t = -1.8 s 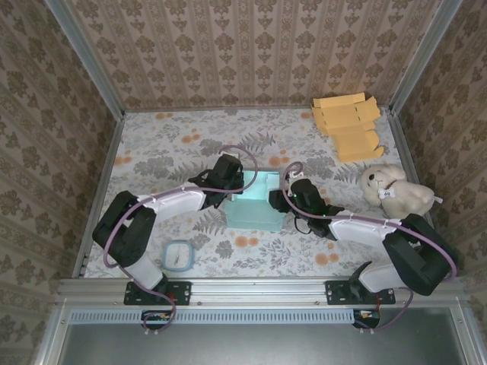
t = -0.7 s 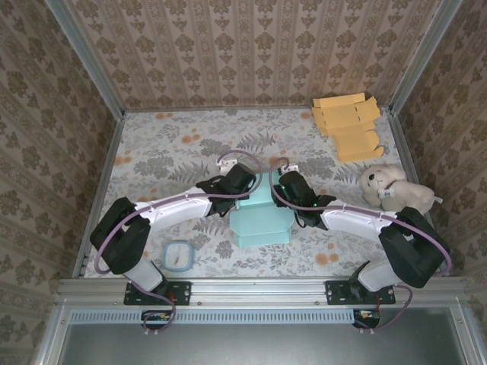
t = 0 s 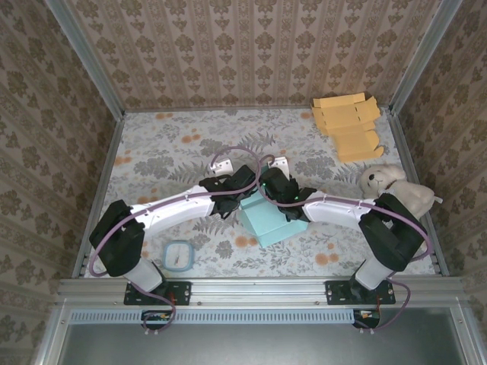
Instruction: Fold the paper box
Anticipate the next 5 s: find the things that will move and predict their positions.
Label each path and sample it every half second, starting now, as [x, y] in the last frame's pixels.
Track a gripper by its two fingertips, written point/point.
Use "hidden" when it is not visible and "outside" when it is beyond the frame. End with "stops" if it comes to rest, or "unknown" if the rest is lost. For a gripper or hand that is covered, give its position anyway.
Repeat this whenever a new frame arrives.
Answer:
teal paper box: [267, 208] [263, 207] [261, 207] [260, 206] [263, 204] [259, 203] [258, 204] [259, 205] [261, 201] [264, 197] [266, 198]
robot's right gripper: [276, 179]/[283, 178] [276, 180]/[285, 178] [266, 189]/[279, 185] [268, 186]/[276, 184] [274, 182]/[278, 181] [269, 185]/[282, 181] [268, 182]/[278, 179] [264, 181]/[270, 180] [269, 176]/[273, 175] [271, 170]/[277, 168] [268, 173]/[276, 171]

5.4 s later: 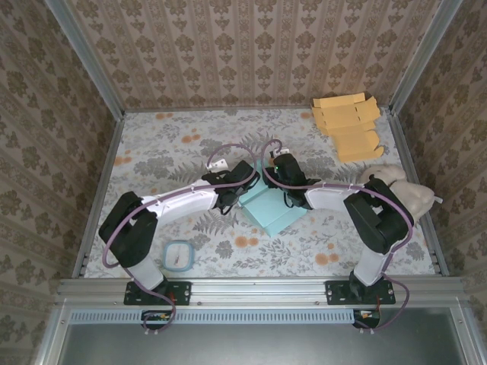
teal paper box: [266, 198] [259, 200] [253, 201] [246, 200] [238, 199] [232, 197] [234, 195] [236, 192] [237, 191] [238, 192] [242, 196]
robot's left gripper: [227, 187]/[229, 186] [225, 186]/[226, 186] [224, 179]/[225, 178] [251, 167]/[252, 168] [262, 194]/[262, 196] [268, 194]/[263, 199] [273, 184]/[268, 191] [210, 122]/[227, 136] [216, 147]/[231, 154] [229, 163]/[235, 166] [241, 168]/[241, 168]
robot's right gripper: [268, 170]/[276, 169] [270, 175]/[282, 174] [283, 174]/[296, 174] [322, 178]/[341, 179] [332, 185]/[352, 187] [333, 185]/[353, 187] [333, 185]/[353, 187] [313, 187]/[333, 187] [288, 167]/[306, 162] [277, 168]/[290, 161] [270, 169]/[277, 163]

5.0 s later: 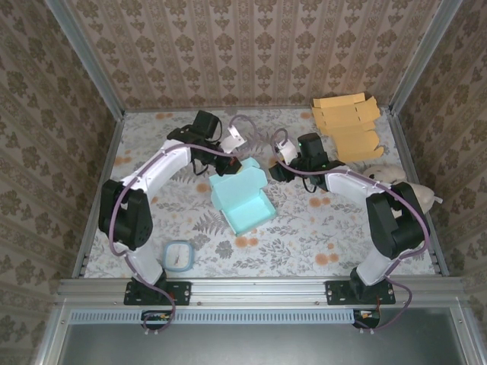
teal paper box: [242, 196] [240, 195] [240, 201] [240, 202] [243, 200] [244, 200] [245, 203] [243, 209] [242, 206] stops
robot's left gripper: [241, 168]/[241, 168] [245, 169]/[245, 170] [248, 175]/[248, 175] [249, 180]/[249, 181] [251, 182]/[251, 182] [253, 184]/[253, 184] [254, 188]/[254, 188] [255, 190]/[255, 190] [258, 176]/[259, 188] [190, 162]/[210, 161] [207, 181]/[221, 167]
robot's right gripper: [270, 169]/[277, 163] [264, 180]/[266, 173] [259, 188]/[260, 184] [260, 191]/[261, 187] [260, 190]/[261, 184] [262, 190]/[264, 183] [264, 195]/[264, 186] [263, 197]/[263, 194] [261, 193]/[261, 193] stops

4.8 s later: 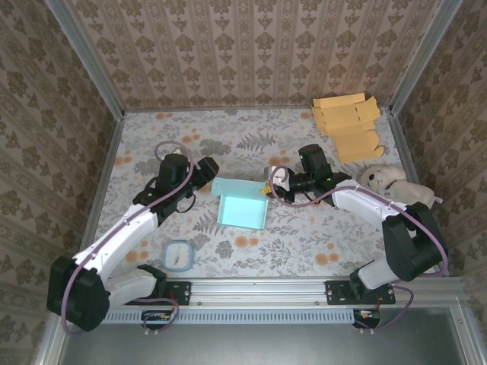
teal paper box: [240, 202] [246, 205] [248, 208] [249, 213] [251, 218] [251, 222] [249, 222] [246, 220] [243, 217] [240, 211] [240, 212]
robot's left gripper: [198, 177]/[213, 165] [223, 186]/[235, 172] [226, 189]/[236, 178] [227, 197]/[237, 188] [227, 205]/[237, 197] [223, 210]/[234, 203] [219, 212]/[230, 205] [205, 221]/[220, 213] [203, 211]/[222, 204] [208, 211]/[229, 205] [211, 216]/[234, 203]
robot's right gripper: [261, 190]/[261, 190] [263, 192]/[263, 192] [265, 196]/[265, 192] [270, 208]/[271, 198] [284, 204]/[288, 191] [278, 188]/[291, 185] [271, 214]/[284, 211] [268, 211]/[282, 208] [263, 205]/[276, 199] [257, 196]/[269, 190] [256, 197]/[268, 191]

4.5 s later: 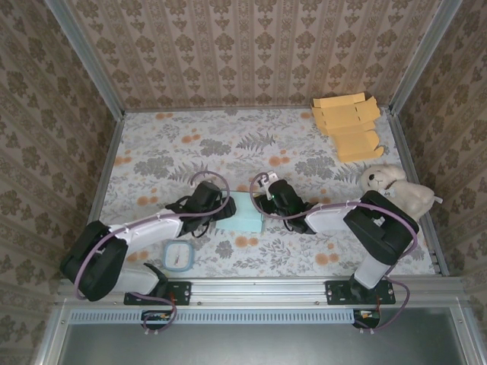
robot's left gripper: [208, 211]/[229, 205] [211, 216]/[234, 203] [208, 225]/[228, 206] [209, 227]/[227, 206] [213, 224]/[229, 205] [214, 223]/[229, 205] [213, 222]/[227, 205] [210, 221]/[225, 204] stops
robot's right gripper: [257, 196]/[269, 190] [256, 197]/[268, 191] [256, 197]/[267, 191] [256, 198]/[267, 191] [257, 198]/[268, 192] [258, 198]/[270, 192] [260, 200]/[271, 194] [261, 200]/[273, 195] [258, 211]/[269, 210] [252, 227]/[264, 226] [248, 227]/[258, 226]

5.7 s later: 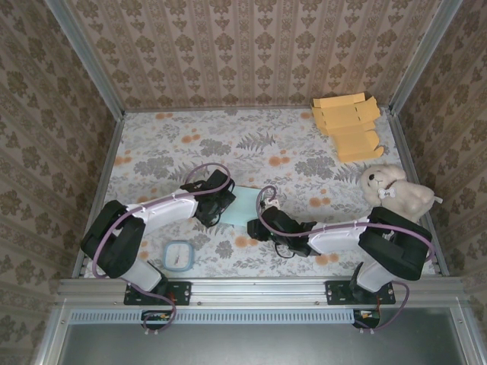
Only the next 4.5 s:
teal paper box: [240, 206] [240, 205] [240, 203] [240, 202] [241, 202] [243, 201] [244, 200] [247, 198] [250, 196] [252, 194]
robot's left gripper: [210, 218]/[226, 201] [210, 217]/[226, 200] [211, 216]/[226, 199] [212, 215]/[227, 198] [212, 215]/[228, 198] [216, 213]/[232, 197] [218, 212]/[234, 196] [221, 211]/[236, 195] [226, 209]/[241, 193] [228, 208]/[242, 191]
robot's right gripper: [250, 224]/[259, 223] [251, 223]/[259, 222] [252, 221]/[260, 218] [249, 218]/[261, 214] [256, 208]/[268, 207] [253, 214]/[264, 213] [254, 213]/[265, 212] [256, 212]/[266, 211] [261, 210]/[271, 208] [262, 208]/[273, 205]

